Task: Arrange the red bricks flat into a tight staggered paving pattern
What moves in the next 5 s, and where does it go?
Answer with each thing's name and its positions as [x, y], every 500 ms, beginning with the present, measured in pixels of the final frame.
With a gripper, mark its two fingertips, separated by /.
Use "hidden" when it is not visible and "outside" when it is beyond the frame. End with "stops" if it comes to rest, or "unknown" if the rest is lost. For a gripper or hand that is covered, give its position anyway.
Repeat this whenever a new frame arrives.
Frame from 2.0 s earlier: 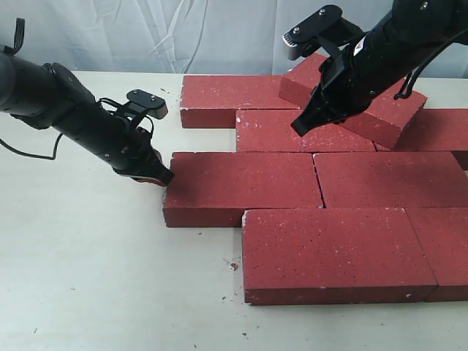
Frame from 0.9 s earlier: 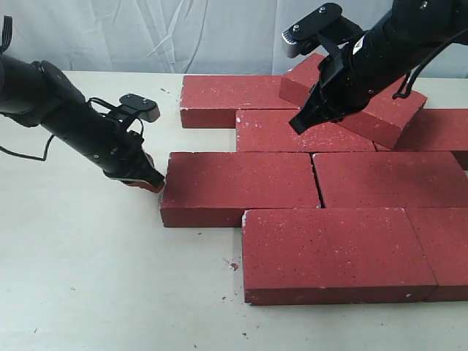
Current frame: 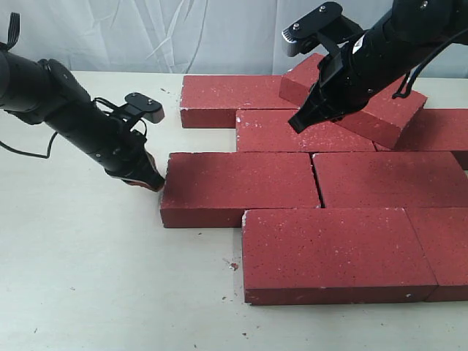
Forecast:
red brick: [352, 99] [352, 99] [352, 99] [352, 99] [349, 102] [322, 107] [289, 112] [263, 116] stops
robot's left gripper: [162, 188]/[162, 188] [137, 162]/[137, 163] [140, 147]/[140, 147] [139, 143]/[139, 143] [138, 141]/[138, 141] [138, 141]/[138, 141] [136, 138]/[136, 138] [107, 120]/[107, 120] [114, 76]/[114, 76] [156, 59]/[156, 59] [200, 75]/[201, 75]
robot's right gripper: [309, 117]/[309, 117] [324, 105]/[324, 105] [366, 45]/[366, 45] [403, 51]/[403, 51] [388, 83]/[388, 83] [354, 82]/[354, 82] [286, 86]/[286, 86] [312, 11]/[312, 11] [322, 99]/[322, 99] [339, 144]/[339, 144] [337, 145]/[337, 145]

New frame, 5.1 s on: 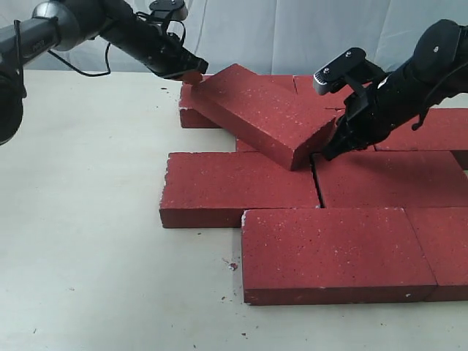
red brick: [263, 116] [265, 114] [244, 83] [161, 89] [77, 117] [82, 147] [83, 154] stops
robot's left gripper: [201, 80]/[201, 80] [208, 88]/[208, 88] [178, 62]/[178, 63] [103, 78]/[104, 78] [4, 130]/[4, 130] [0, 144]/[0, 144] outside outside outside outside [10, 139]/[11, 139]
robot's right gripper: [336, 146]/[336, 146] [327, 133]/[327, 133] [311, 96]/[311, 96] [245, 72]/[245, 72] [146, 99]/[146, 99] [163, 128]/[163, 128] [209, 108]/[209, 108] [195, 133]/[195, 133] [147, 117]/[147, 117] [111, 172]/[111, 172] [119, 200]/[119, 200]

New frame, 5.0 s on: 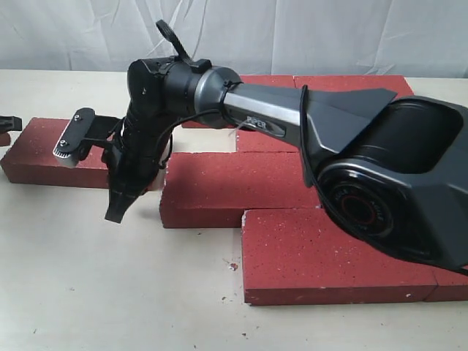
red brick: [83, 154] [88, 152] [92, 150] [97, 148] [98, 145] [99, 143] [99, 141] [99, 141] [103, 140] stops
robot's left gripper: [10, 139]/[11, 139] [29, 134]/[29, 134] [37, 128]/[37, 128] [22, 132]/[22, 132] [44, 135]/[44, 135] [36, 137]/[36, 137] [39, 133]/[39, 133] [34, 137]/[34, 137] [47, 132]/[47, 132] [52, 131]/[52, 131] [39, 131]/[39, 131]
robot's right gripper: [119, 200]/[119, 200] [127, 178]/[127, 178] [132, 170]/[132, 170] [143, 173]/[143, 173] [137, 166]/[137, 166] [133, 156]/[133, 156] [145, 129]/[145, 129] [183, 127]/[183, 127] [177, 130]/[177, 130] [181, 134]/[181, 134] [181, 109]/[181, 109]

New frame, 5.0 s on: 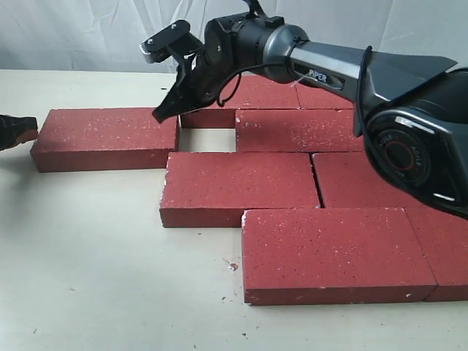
red brick: [106, 140] [106, 140] [106, 140] [106, 141] [124, 141] [143, 141] [156, 141] [167, 141] stops
robot's left gripper: [39, 131]/[39, 131] [44, 129]/[44, 129] [47, 130]/[48, 130] [48, 129]/[48, 129] [61, 129]/[61, 129] [83, 133]/[83, 133] [99, 134]/[99, 134] [109, 135]/[109, 135] [97, 138]/[97, 138] [75, 109]/[75, 109] [108, 95]/[108, 95]
robot's right gripper: [181, 109]/[181, 109] [187, 128]/[187, 128] [180, 138]/[180, 138] [198, 116]/[198, 116] [261, 109]/[261, 109] [303, 103]/[303, 103] [360, 95]/[360, 95] [358, 93]/[358, 93] [358, 93]/[358, 93] [352, 92]/[352, 92] [334, 100]/[334, 100]

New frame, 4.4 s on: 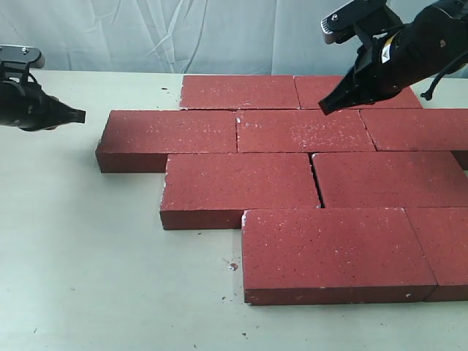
robot's left gripper: [73, 116]/[73, 116] [100, 93]/[100, 93] [143, 86]/[144, 86] [18, 111]/[18, 111] [0, 40]/[1, 40] outside outside outside outside outside outside
robot's right gripper: [353, 92]/[353, 92] [343, 95]/[343, 95] [296, 110]/[296, 110] [422, 95]/[422, 95] outside outside outside outside stops

